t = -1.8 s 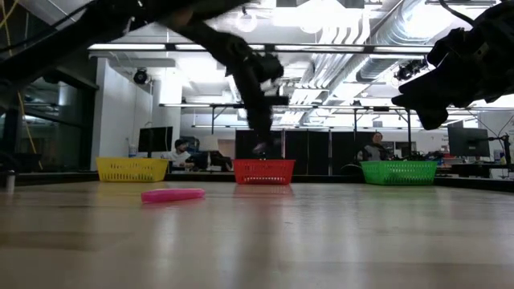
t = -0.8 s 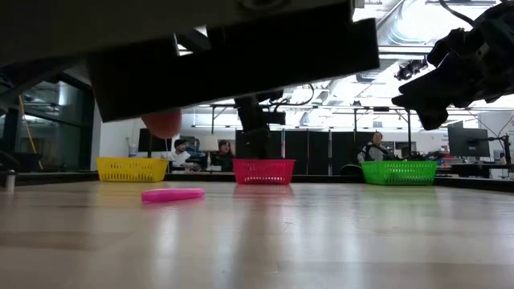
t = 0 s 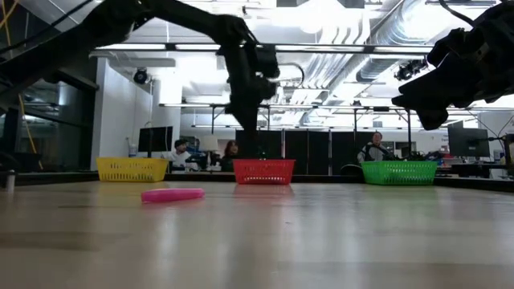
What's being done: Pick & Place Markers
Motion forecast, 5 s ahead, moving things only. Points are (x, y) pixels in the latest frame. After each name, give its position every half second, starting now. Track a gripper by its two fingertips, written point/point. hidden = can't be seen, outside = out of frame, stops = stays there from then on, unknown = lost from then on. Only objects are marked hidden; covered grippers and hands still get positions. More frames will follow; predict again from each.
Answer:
pink marker: (173, 194) (173, 194) (173, 194) (173, 194) (173, 194) (173, 194) (173, 194) (173, 194) (173, 194) (175, 190) (180, 166)
robot's left gripper: (249, 134)/(253, 131) (248, 123)/(253, 120) (274, 104)/(280, 99) (256, 91)/(263, 87) (214, 94)/(222, 87) (173, 146)/(181, 142) (166, 174)/(183, 169) (174, 198)/(196, 195) (164, 221)/(174, 223) (161, 227)/(163, 228) (167, 198)/(168, 199)

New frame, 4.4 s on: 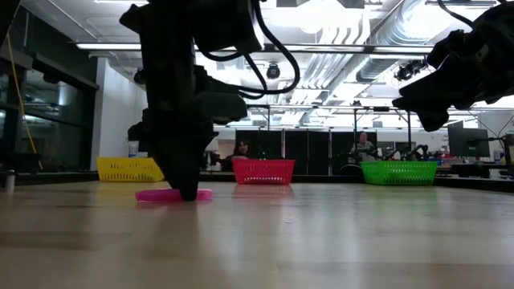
pink marker: (173, 194) (179, 171) (185, 147) (196, 140) (216, 138) (238, 134) (248, 141) (257, 149) (259, 157) (259, 165) (259, 173)
robot's left gripper: (161, 228)/(164, 229) (165, 204)/(166, 205) (190, 145)/(190, 146) (201, 143)/(200, 144) (220, 138)/(220, 139) (252, 126)/(252, 126) (265, 131)/(265, 131) (267, 140)/(267, 140) (261, 149)/(262, 149) (262, 162)/(262, 162) (260, 162)/(260, 163)

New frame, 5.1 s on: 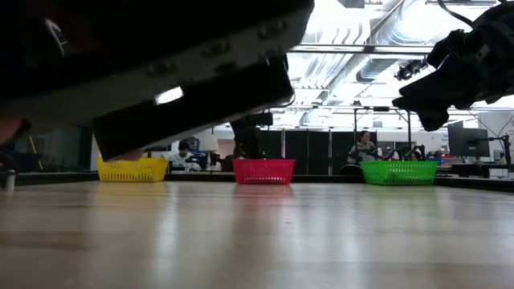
robot's left gripper: (260, 162)/(260, 163) (262, 137)/(262, 137) (273, 97)/(273, 97) (308, 68)/(308, 68) (335, 65)/(335, 65) (269, 49)/(269, 49) (180, 59)/(180, 59) (140, 66)/(140, 66) (126, 61)/(126, 61) (128, 73)/(128, 73) (129, 77)/(129, 77)

